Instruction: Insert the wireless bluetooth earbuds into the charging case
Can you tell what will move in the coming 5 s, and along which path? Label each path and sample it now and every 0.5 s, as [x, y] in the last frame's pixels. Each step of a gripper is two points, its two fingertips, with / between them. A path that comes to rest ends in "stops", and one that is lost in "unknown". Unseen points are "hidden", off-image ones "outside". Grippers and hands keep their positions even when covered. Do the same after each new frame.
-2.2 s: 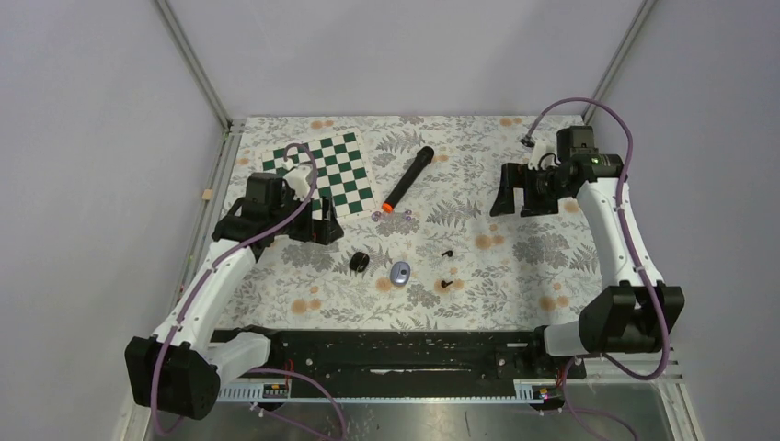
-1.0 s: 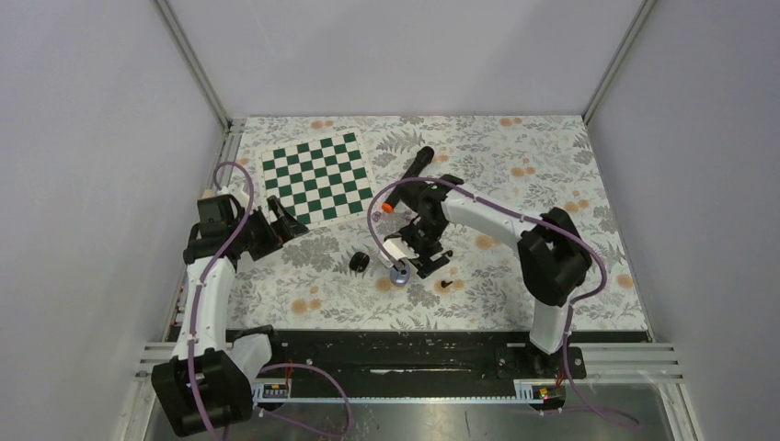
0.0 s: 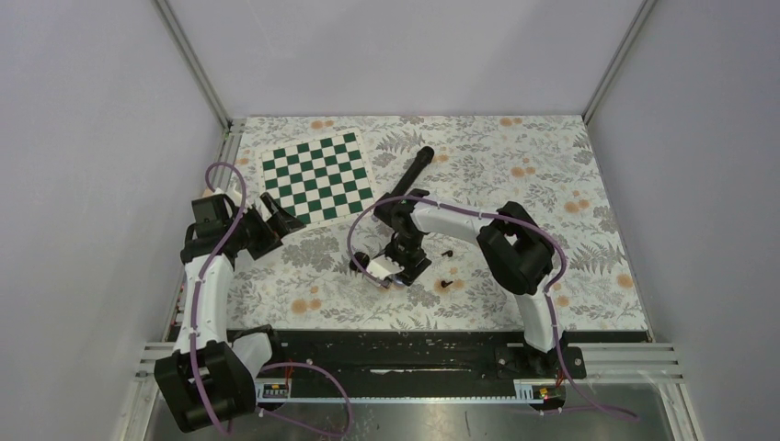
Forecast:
lavender earbud charging case: [400, 273] hidden [407, 194] [403, 191] [402, 193] [401, 195] [392, 212] [388, 220] [386, 218] [386, 216] [389, 212]
robot's left gripper: [282, 242]/[304, 224] [292, 238]/[314, 222] [352, 178]/[366, 186] [388, 191]/[397, 204] [398, 193]/[405, 207] [401, 198]/[405, 205] [388, 213]/[388, 224] [387, 217]/[386, 230] [389, 216]/[389, 228] [390, 211]/[391, 227] [387, 208]/[392, 226]
robot's right gripper: [415, 279]/[398, 267] [409, 273]/[398, 259] [412, 205]/[420, 184] [406, 201]/[416, 180] [399, 209]/[408, 188] [399, 214]/[410, 188] [411, 217]/[416, 190] [396, 230]/[398, 211] [393, 225]/[394, 212] [392, 223]/[393, 213] [399, 220]/[400, 209]

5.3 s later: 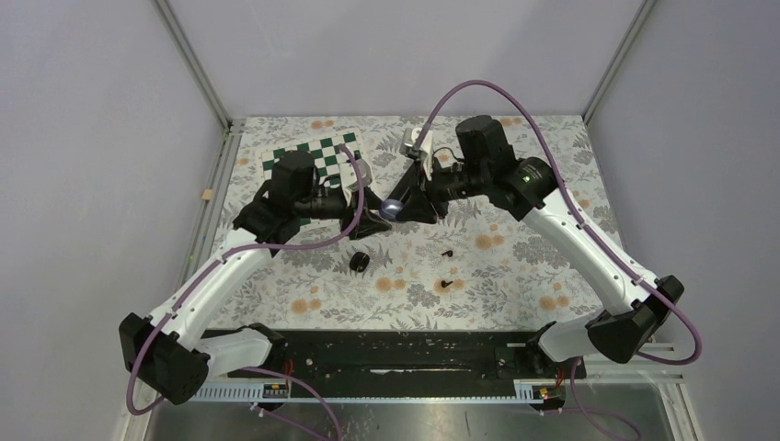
lavender earbud charging case: [391, 210] [390, 206] [391, 203] [395, 201] [399, 199] [401, 196] [402, 197] [404, 196] [409, 187] [412, 182] [413, 181]
robot's left gripper: [389, 208]/[393, 226] [391, 208]/[392, 219] [392, 207]/[393, 217] [392, 202]/[394, 212] [393, 204]/[394, 213] [397, 201]/[398, 210] [398, 204]/[398, 213] [400, 196]/[401, 210] [401, 193]/[404, 210] [404, 179]/[409, 195] [408, 177]/[411, 189]
robot's right gripper: [397, 216]/[399, 206] [395, 214]/[398, 204] [397, 211]/[401, 202] [398, 204]/[404, 193] [405, 192]/[416, 177] [410, 195]/[421, 174] [409, 200]/[415, 188] [414, 193]/[414, 192] [422, 178]/[423, 177] stops

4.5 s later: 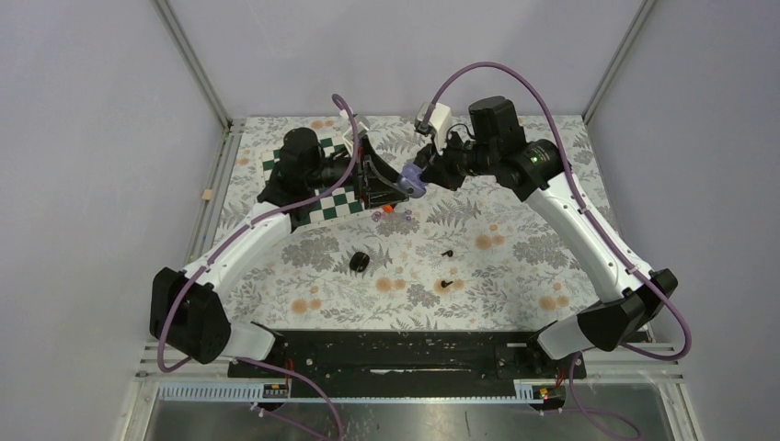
lavender earbud charging case: [412, 182] [413, 181] [406, 174] [384, 154] [368, 165] [371, 193] [370, 210] [366, 214] [362, 218] stops
robot's left gripper: [405, 179]/[409, 194] [408, 178]/[411, 188] [411, 183]/[412, 189] [399, 164]/[400, 171] [370, 175]/[373, 185] [368, 204]/[370, 212] [367, 212]/[369, 218] [365, 216]/[367, 222] [355, 222]/[358, 228] stops
robot's right gripper: [422, 177]/[422, 176] [421, 177]/[421, 176] [421, 181]/[429, 168] [444, 187]/[458, 170] [440, 213]/[448, 201] [455, 241]/[458, 234] [452, 243]/[461, 237] [439, 222]/[449, 217] [409, 206]/[421, 202] [405, 210]/[416, 207] [404, 210]/[414, 207]

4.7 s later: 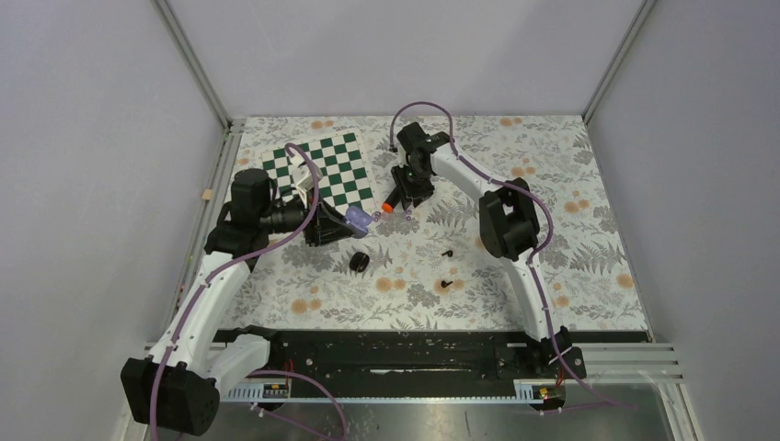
lavender earbud charging case: [358, 220] [357, 220] [357, 219] [357, 218] [361, 213] [361, 209] [361, 205] [359, 209] stops
small purple earbud: [408, 216] [408, 216] [408, 216] [412, 222] [452, 229] [473, 245] [491, 261] hidden hidden hidden hidden
robot's left gripper: [352, 223]/[355, 230] [352, 224]/[355, 230] [351, 223]/[355, 229] [351, 223]/[355, 229] [353, 216]/[357, 222] [356, 207]/[360, 213] [356, 208]/[359, 214] [353, 212]/[356, 218] stops
robot's right gripper: [405, 209]/[414, 206] [405, 210]/[413, 208] [403, 212]/[412, 209] [406, 214]/[411, 213] [451, 223]/[456, 224] [480, 250]/[491, 255] [483, 219]/[494, 219] [501, 272]/[498, 265] [498, 270]/[496, 267] [503, 271]/[502, 268] [503, 268]/[498, 260]

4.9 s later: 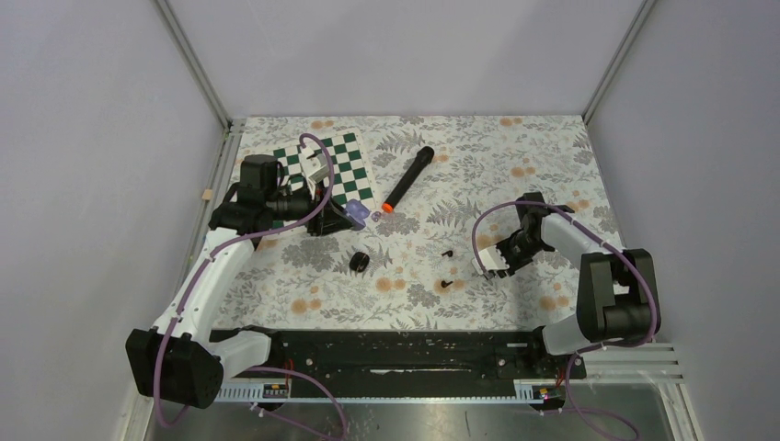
robot's right gripper: [503, 268]/[498, 260] [501, 268]/[498, 262] [490, 266]/[489, 263] [492, 261]/[490, 258] [494, 270]/[492, 268] [496, 269]/[491, 264] [491, 261]/[487, 255] [479, 253]/[478, 252] [471, 255]/[471, 255] [491, 266]/[489, 264] [487, 257]/[484, 253]

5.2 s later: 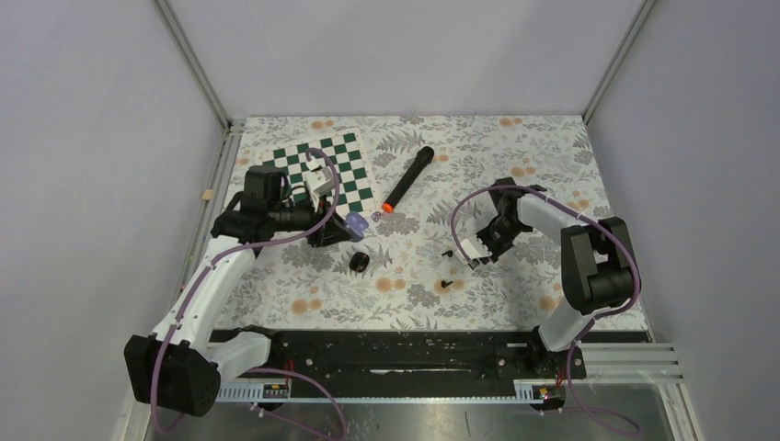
lavender earbud charging case: [356, 225] [354, 221] [353, 220] [354, 220] [357, 219] [361, 217] [379, 227] [388, 231] [390, 229] [391, 226] [380, 219]
robot's left gripper: [350, 227]/[353, 234] [348, 224]/[352, 231] [348, 223]/[351, 229] [348, 223]/[352, 230] [350, 223]/[354, 230] [354, 221]/[357, 228] [379, 237]/[377, 248] [386, 230]/[383, 240] [388, 230]/[386, 240] [390, 225]/[387, 235] [388, 220]/[386, 230]
robot's right gripper: [486, 256]/[483, 252] [483, 254]/[480, 250] [479, 259]/[476, 255] [476, 250]/[474, 247] [464, 235]/[464, 235] [436, 235]/[436, 235] [406, 226]/[406, 226] [398, 238]/[398, 238] stops

